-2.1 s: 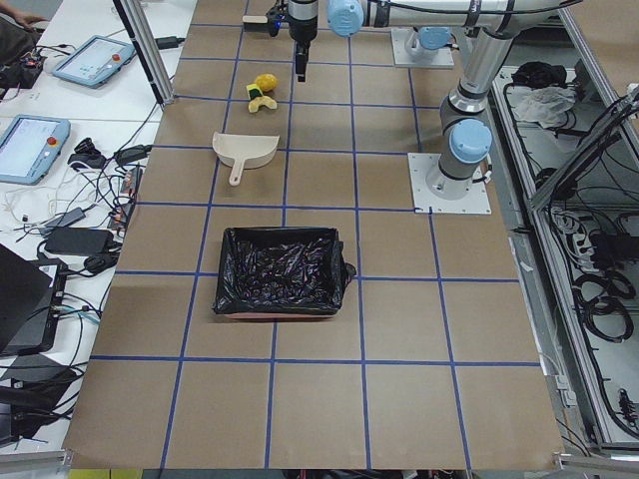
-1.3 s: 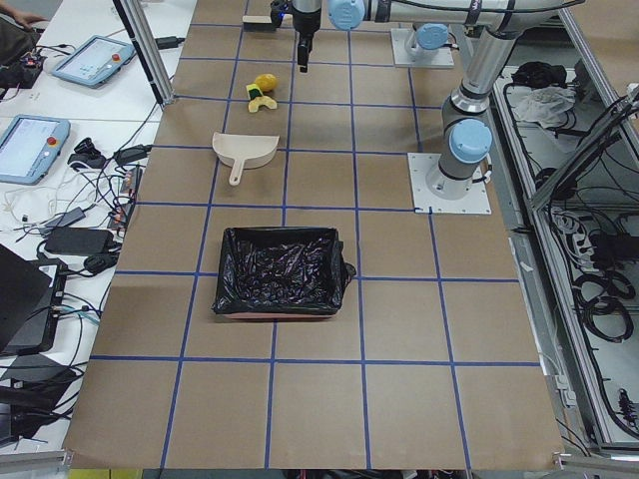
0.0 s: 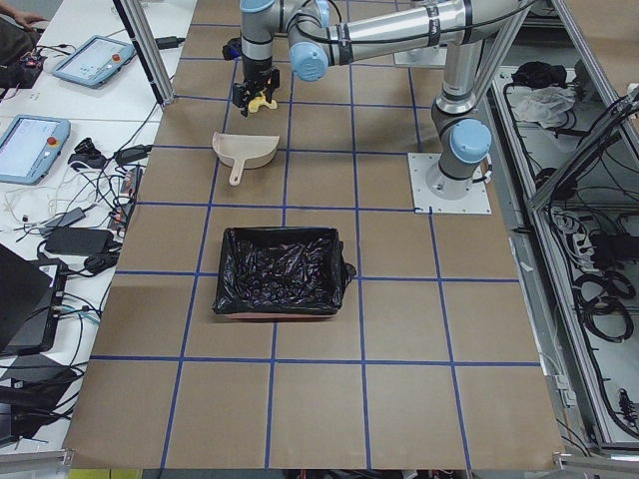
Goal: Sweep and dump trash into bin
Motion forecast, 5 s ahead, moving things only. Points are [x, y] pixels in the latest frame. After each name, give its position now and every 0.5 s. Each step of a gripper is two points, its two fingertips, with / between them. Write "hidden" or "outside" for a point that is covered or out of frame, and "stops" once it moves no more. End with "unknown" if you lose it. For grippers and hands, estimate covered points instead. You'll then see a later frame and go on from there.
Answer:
beige hand brush with black bristles: hidden hidden [267, 21] [267, 20] [267, 17] [265, 22] [264, 27] [270, 40] [274, 50] [274, 54] [275, 56]
robot's left gripper: [246, 114]/[268, 102] [224, 141]/[251, 133] [217, 151]/[244, 145] [214, 155]/[242, 154] [217, 164]/[244, 164] [220, 167]/[247, 168] [226, 171]/[249, 171] [228, 172]/[247, 172] [230, 172]/[245, 172] stops
robot's right gripper: [290, 7]/outside [295, 21]/[296, 10] [297, 23]/[297, 13] [296, 21]/[297, 17] [295, 17]/[295, 14] [293, 16]/[293, 12] [295, 27]/[294, 22] [300, 42]/[301, 37] [304, 55]/[305, 49] [306, 59]/[306, 54] [306, 60]/[306, 55]

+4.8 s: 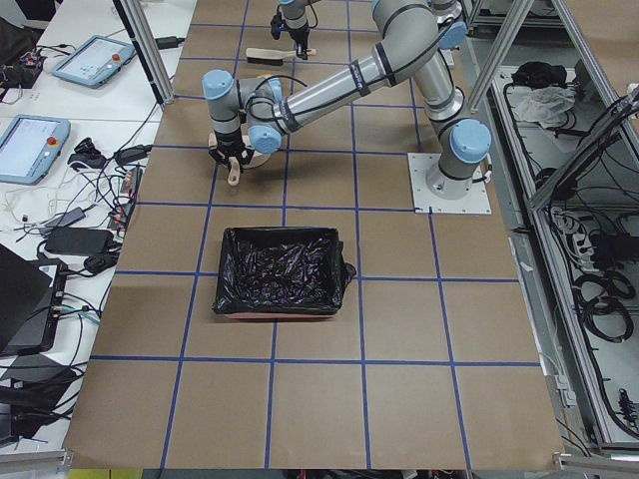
beige hand brush with black bristles: [275, 56] [275, 56] [275, 58] [278, 64] [279, 70] [279, 75] [276, 80] [274, 82] hidden hidden hidden
robot's right gripper: [306, 60]/[306, 55] [306, 60]/[306, 55] [306, 61]/[307, 56] [308, 68]/[309, 63] [309, 76]/[310, 70] [312, 82]/[312, 77] [310, 88]/[310, 83] [310, 94]/[312, 89] [311, 99]/[313, 94] [309, 105]/[310, 100] [306, 112]/[307, 107]

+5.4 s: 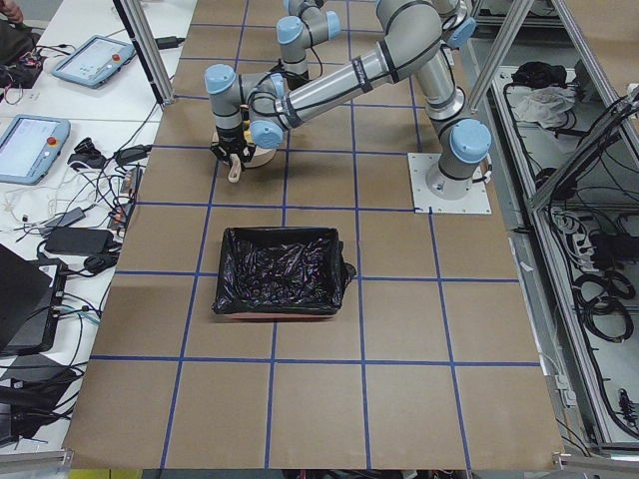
beige dustpan: [244, 150] [244, 150] [243, 150] [243, 151] [242, 152] [242, 152] [241, 153] [241, 154] [242, 172] [244, 194] [246, 215]
beige hand brush with black bristles: hidden [277, 123] [276, 126] [276, 129] [275, 128] [275, 128] hidden hidden hidden hidden [279, 9]
yellow-orange toy potato: hidden hidden hidden hidden hidden hidden hidden [250, 141] [246, 160] [242, 182] [239, 203]
yellow and green sponge: [247, 126] [247, 128] [247, 132] [247, 137] [247, 138] [247, 138] [246, 139] [245, 141] [245, 163] [246, 187] [246, 212]
pale yellow curved bread piece: [255, 135] [255, 140] [255, 144] [256, 148] [256, 149] [256, 149] [256, 149] [256, 149] [259, 166] [262, 186] [266, 205]
robot's left gripper: [234, 169]/[243, 170] [233, 168]/[242, 169] [232, 169]/[242, 169] [232, 170]/[242, 170] [232, 172]/[242, 173] [232, 172]/[242, 172] [232, 171]/[241, 172] [232, 174]/[242, 174] [233, 189]/[244, 189] [232, 213]/[244, 212] [239, 243]/[252, 241]
robot's right gripper: [303, 120]/[305, 116] [302, 128]/[304, 124] [300, 134]/[302, 131] [301, 136]/[303, 133] [301, 139]/[303, 136] [300, 137]/[302, 133] [304, 125]/[305, 122] [300, 97]/[302, 93] [297, 68]/[299, 64] [302, 36]/[303, 33] [309, 7]/[309, 4]

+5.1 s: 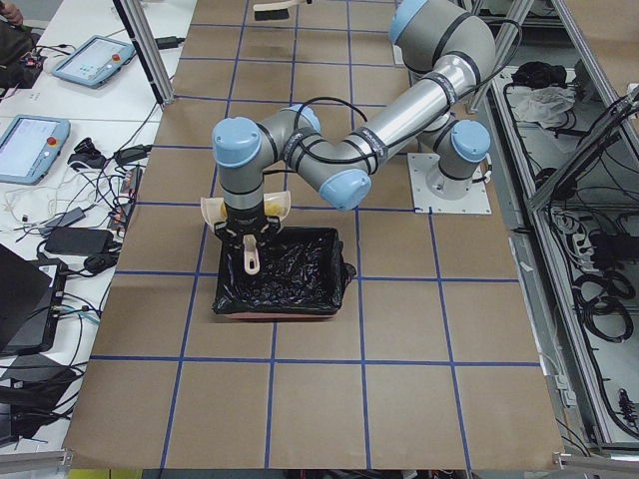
beige dustpan: [247, 220] [262, 253] [268, 266] [268, 266] [264, 260] [254, 235] [248, 181] [248, 168] [248, 154] [248, 143] [248, 143]
yellow-orange toy potato: [238, 209] [250, 245] [254, 259] [252, 256] stops
yellow and green sponge: [247, 218] [260, 255] [264, 272] [260, 276] stops
pale yellow curved bread piece: [267, 210] [275, 246] [280, 259] [281, 255] stops
robot's left gripper: [244, 251]/[257, 250] [259, 284]/[273, 283] [262, 296]/[277, 294] [252, 280]/[267, 278] [247, 271]/[262, 269] [233, 236]/[247, 236] [228, 189]/[241, 189] [229, 163]/[240, 163] stops
robot's right gripper: [310, 5]/[310, 2] [306, 10]/[306, 7] [304, 13]/[304, 10] [304, 16]/[304, 12] [305, 16]/[304, 13] [304, 18]/[304, 10] [304, 18]/[303, 8] [303, 17]/[303, 7] [297, 6]/outside outside outside

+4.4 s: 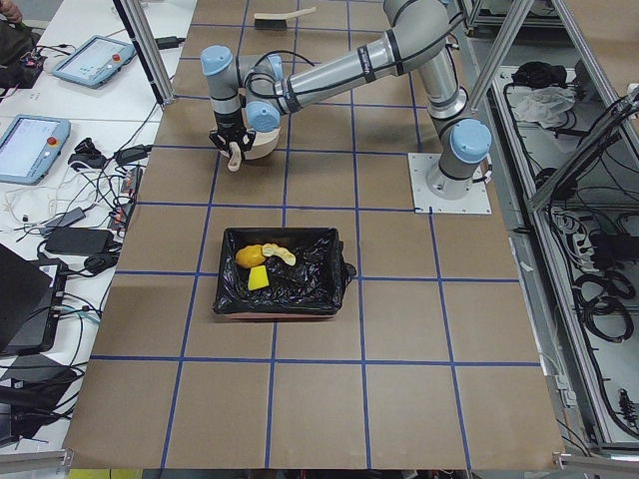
robot's left gripper: [233, 160]/[243, 160] [233, 161]/[242, 161] [234, 159]/[243, 159] [236, 159]/[246, 159] [235, 157]/[247, 158] [231, 154]/[247, 155] [226, 150]/[246, 151] [224, 146]/[248, 148] [225, 135]/[250, 136] [242, 109]/[268, 107] [264, 80]/[288, 74]

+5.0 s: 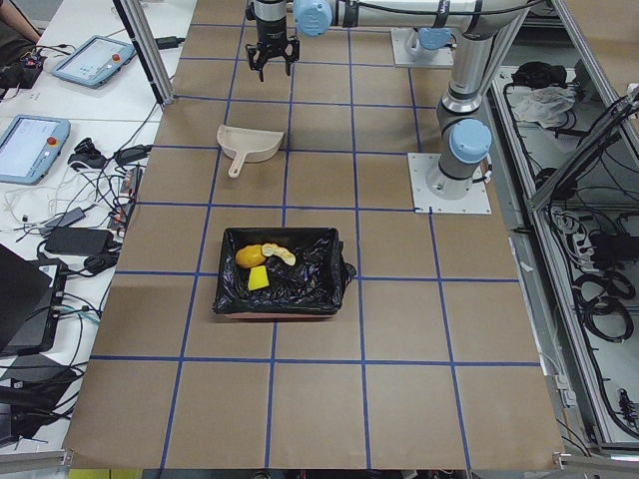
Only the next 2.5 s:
robot's left gripper: [263, 81]/[287, 75] [279, 66]/[302, 55] [286, 70]/[306, 56] [290, 72]/[304, 55] [294, 72]/[301, 53] [296, 71]/[300, 52]

